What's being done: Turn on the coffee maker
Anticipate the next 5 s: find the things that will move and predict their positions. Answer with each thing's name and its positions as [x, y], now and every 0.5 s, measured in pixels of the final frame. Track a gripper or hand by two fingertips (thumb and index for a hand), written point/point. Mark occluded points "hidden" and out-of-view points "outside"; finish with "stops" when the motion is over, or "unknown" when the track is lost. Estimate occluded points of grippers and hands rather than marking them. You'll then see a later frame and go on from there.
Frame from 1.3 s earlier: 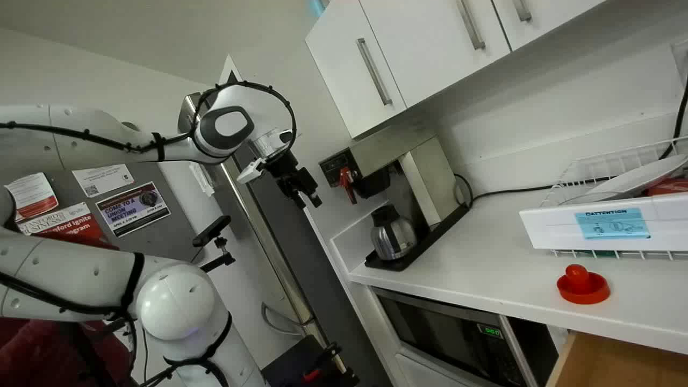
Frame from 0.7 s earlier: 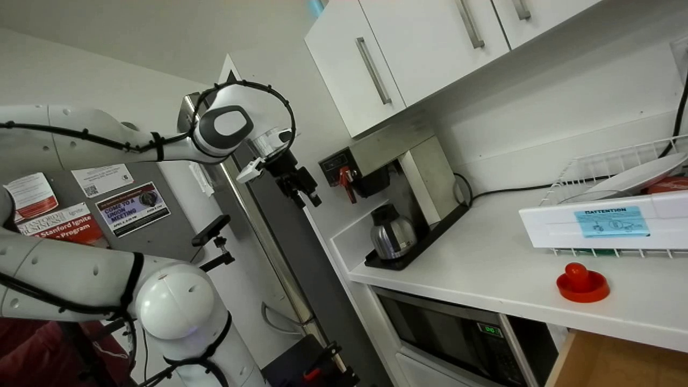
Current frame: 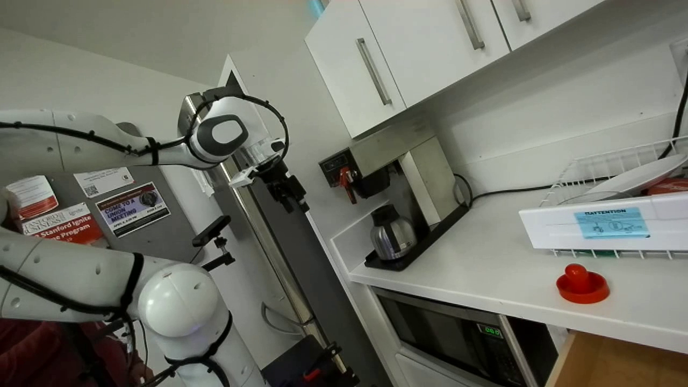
white handheld controller: hidden hidden hidden hidden hidden [82, 300] [97, 313] [104, 315] [112, 317] [111, 317] [105, 315]
human hand: outside outside outside outside [92, 300]/[107, 308] [89, 299]/[105, 308] [102, 314]/[115, 318] [108, 316]/[120, 321] [115, 317]/[126, 324] [114, 317]/[125, 323] [110, 315]/[121, 321]
gripper: [307, 210]/[293, 211] [297, 215]/[284, 216] [298, 213]/[286, 214] [308, 202]/[302, 201] [316, 192]/[316, 192] [316, 187]/[316, 187] [316, 186]/[316, 186] [320, 182]/[320, 182] [327, 181]/[327, 181] stops

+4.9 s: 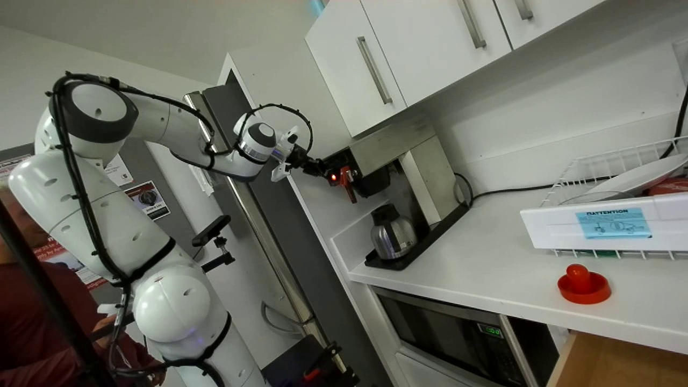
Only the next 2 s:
white handheld controller: [110, 316] [74, 306] [28, 312] [29, 316] [31, 318]
human hand: [114, 316]/[125, 322] [84, 306]/[95, 313] [38, 311]/[50, 314] [40, 315]/[51, 318] [42, 318]/[52, 320]
gripper: [331, 178]/[331, 178] [328, 178]/[328, 178] [306, 179]/[306, 179] [292, 178]/[292, 178] [287, 179]/[287, 179]

